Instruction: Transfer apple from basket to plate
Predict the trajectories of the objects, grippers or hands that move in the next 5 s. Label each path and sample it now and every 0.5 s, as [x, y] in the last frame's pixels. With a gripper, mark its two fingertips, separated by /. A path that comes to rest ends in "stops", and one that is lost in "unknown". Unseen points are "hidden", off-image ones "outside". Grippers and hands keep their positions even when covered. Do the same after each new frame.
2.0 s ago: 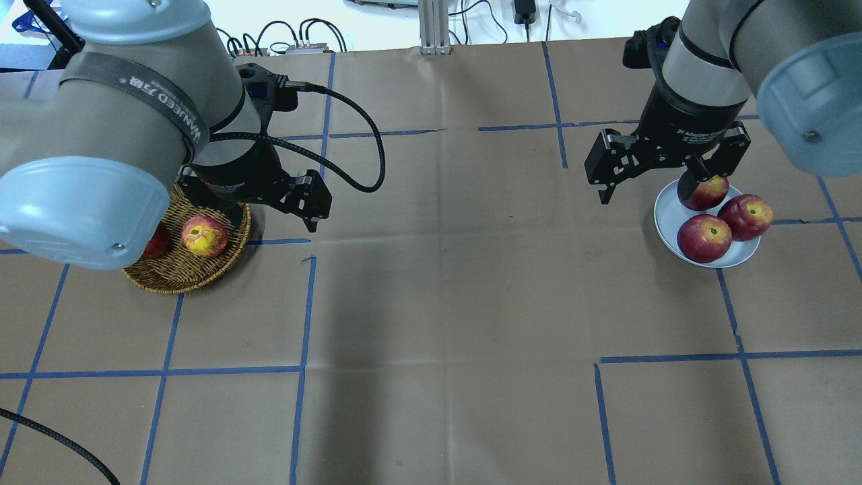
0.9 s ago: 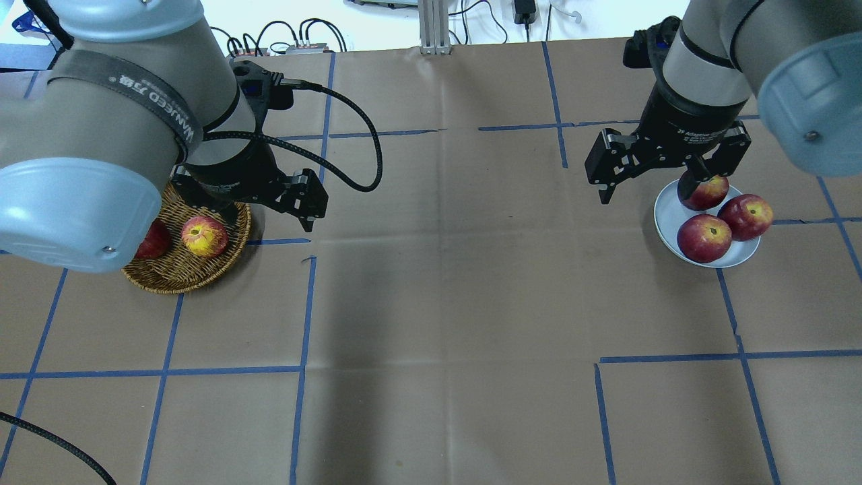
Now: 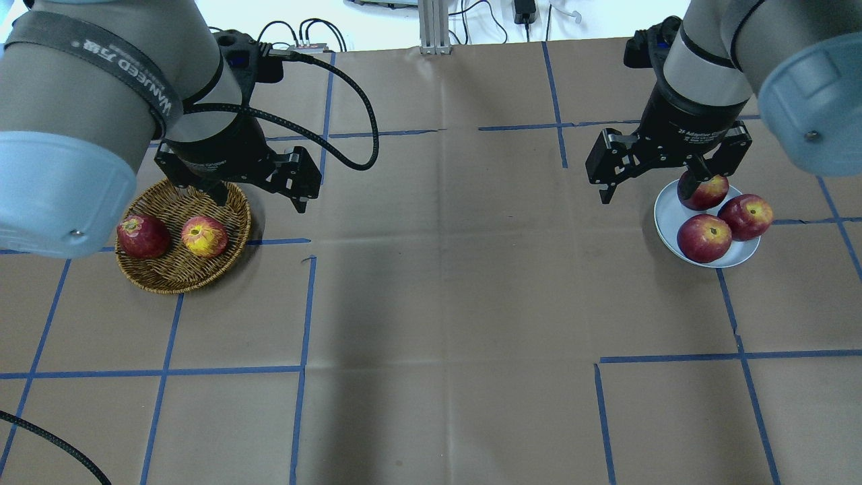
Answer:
red-yellow apple: [205, 237] [205, 237] [205, 237] [205, 237] [205, 237] [205, 237] [205, 233] [208, 227] [265, 175] [391, 179] [435, 201]
robot's left gripper: [228, 200]/[301, 206] [227, 208]/[299, 213] [206, 205]/[268, 216] [177, 207]/[226, 218] [183, 213]/[228, 224] [181, 222]/[224, 232] [194, 229]/[234, 237] [206, 220]/[230, 225] [249, 167]/[275, 169] [375, 171]/[401, 173] [425, 196]/[450, 197]

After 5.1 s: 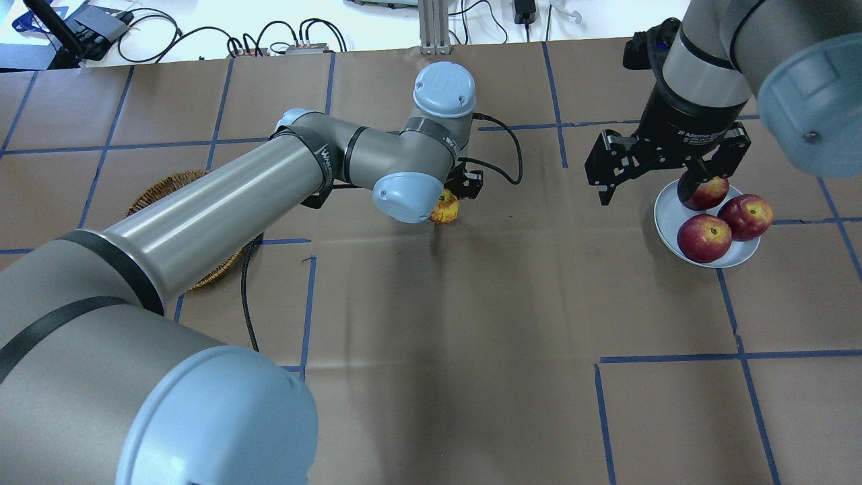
robot's left gripper: [427, 198]/[451, 200] [431, 209]/[456, 210] [422, 204]/[461, 205] [361, 165]/[414, 167] [241, 160]/[311, 164] [175, 183]/[250, 192] [175, 199]/[248, 208] [153, 199]/[230, 207] [139, 187]/[215, 192] stops
robot's right gripper: [606, 198]/[679, 195] [606, 198]/[679, 195] [606, 198]/[679, 195] [606, 198]/[678, 195] [606, 197]/[678, 194] [604, 188]/[677, 185] [588, 175]/[659, 173] [507, 176]/[571, 177] [426, 187]/[481, 192] [407, 209]/[457, 212] [417, 212]/[464, 213]

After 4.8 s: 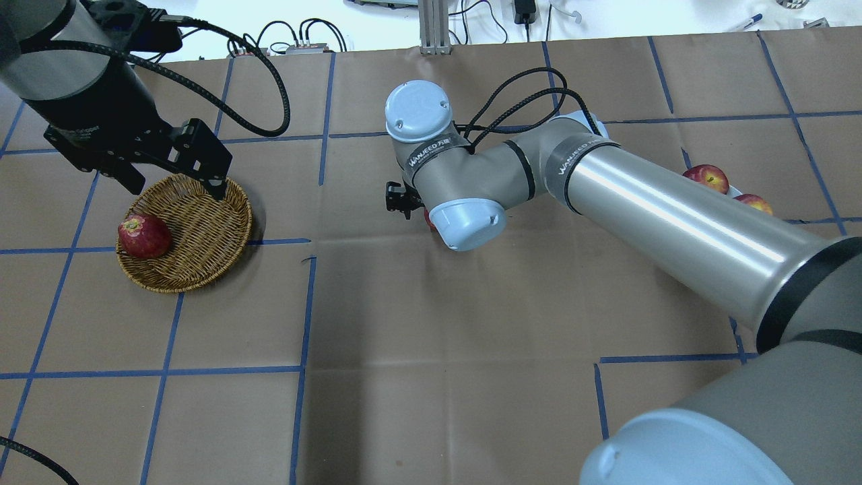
red-yellow apple: [442, 210] [442, 209] [442, 200] [443, 190] [528, 165] [635, 138] [741, 160] [758, 182] [753, 193] [749, 203] [739, 202]
robot's right gripper: [413, 212]/[461, 214] [419, 212]/[465, 212] [421, 210]/[466, 211] [432, 193]/[459, 194] [478, 158]/[508, 158] [611, 142]/[645, 136] [714, 164]/[746, 156] [732, 187]/[761, 179] [728, 204]/[755, 197] [723, 209]/[750, 202] [719, 205]/[765, 193]

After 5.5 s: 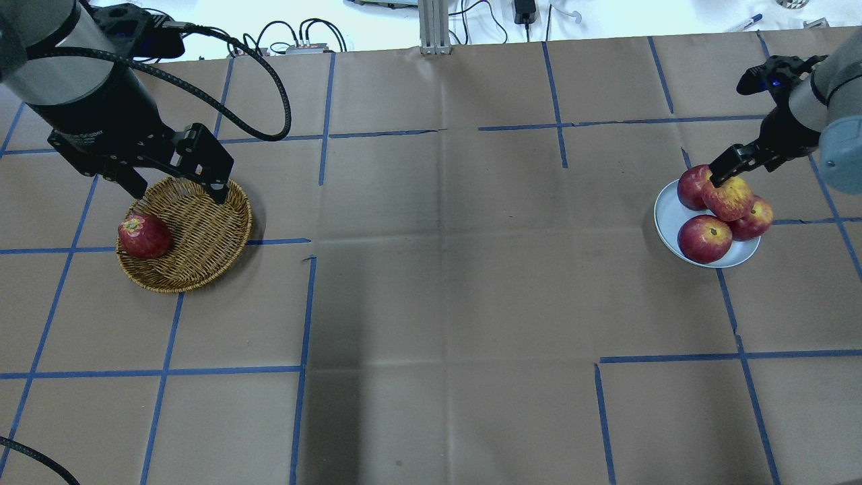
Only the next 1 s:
robot's right gripper: [717, 179]/[768, 165] [678, 139]/[734, 126] [606, 142]/[671, 136]

